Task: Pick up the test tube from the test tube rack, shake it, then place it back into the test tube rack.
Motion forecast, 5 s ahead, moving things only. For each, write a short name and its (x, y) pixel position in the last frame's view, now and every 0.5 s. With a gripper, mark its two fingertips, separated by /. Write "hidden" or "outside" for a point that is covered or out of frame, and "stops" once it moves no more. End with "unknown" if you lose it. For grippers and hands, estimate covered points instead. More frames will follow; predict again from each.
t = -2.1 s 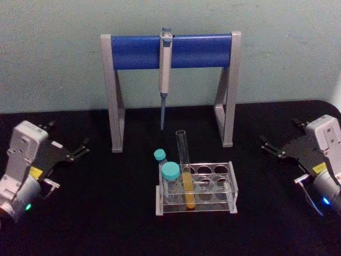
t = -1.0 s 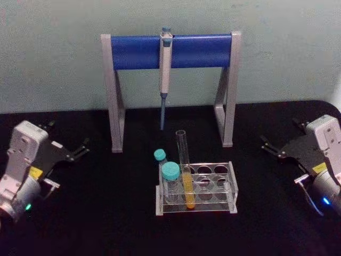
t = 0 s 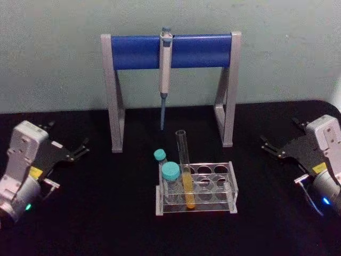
robot's right gripper: (265, 137)/(295, 120) (265, 140)/(295, 122) (259, 160)/(287, 139) (222, 177)/(246, 153) (192, 168)/(215, 146) (179, 162)/(202, 141) (173, 162)/(196, 142) (172, 162)/(196, 143) (175, 159)/(192, 145) (182, 154)/(188, 149) (182, 154)/(188, 150)

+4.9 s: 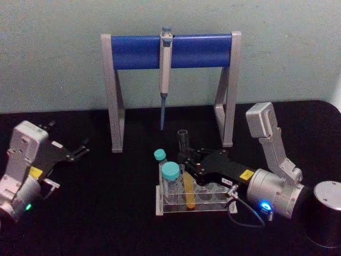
glass test tube with orange liquid: (186, 169) (186, 161) (194, 131) (204, 92) (221, 98) (220, 102) (206, 105) (206, 109) (220, 126) (186, 120) (203, 107)
robot's right gripper: (182, 154)/(188, 150) (183, 146)/(188, 142) (192, 119)/(198, 113) (201, 79)/(208, 74) (211, 81)/(218, 76) (223, 109)/(229, 104) (193, 99)/(199, 94) (204, 91)/(211, 87) (221, 110)/(227, 105) (184, 106)/(190, 101) (201, 92)/(208, 88)

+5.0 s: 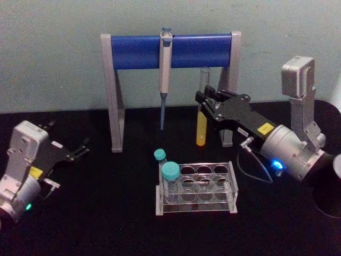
glass test tube with orange liquid: (203, 107) (214, 111) (213, 119) (196, 118) (201, 110) (203, 105) (200, 114) (198, 141) (194, 148) (193, 153) (190, 160)
robot's right gripper: (201, 92)/(208, 88) (212, 91)/(218, 87) (216, 113)/(223, 108) (189, 96)/(195, 91) (201, 89)/(208, 85) (203, 90)/(209, 86) (196, 99)/(203, 94) (198, 129)/(204, 123) (193, 136)/(199, 130) (191, 140)/(197, 135) (188, 148)/(194, 142)

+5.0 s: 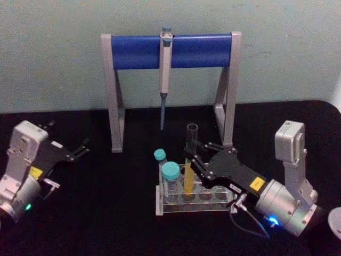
glass test tube with orange liquid: (190, 160) (190, 166) (190, 172) (190, 173) (188, 172) (185, 170) stops
robot's right gripper: (188, 148)/(194, 142) (187, 155)/(193, 150) (188, 160)/(193, 155) (188, 161)/(193, 156) (185, 164)/(195, 155) (179, 169)/(201, 149) (176, 163)/(201, 140) (226, 113)/(259, 97) (248, 154)/(282, 143) (245, 169)/(277, 158) (245, 168)/(277, 157)

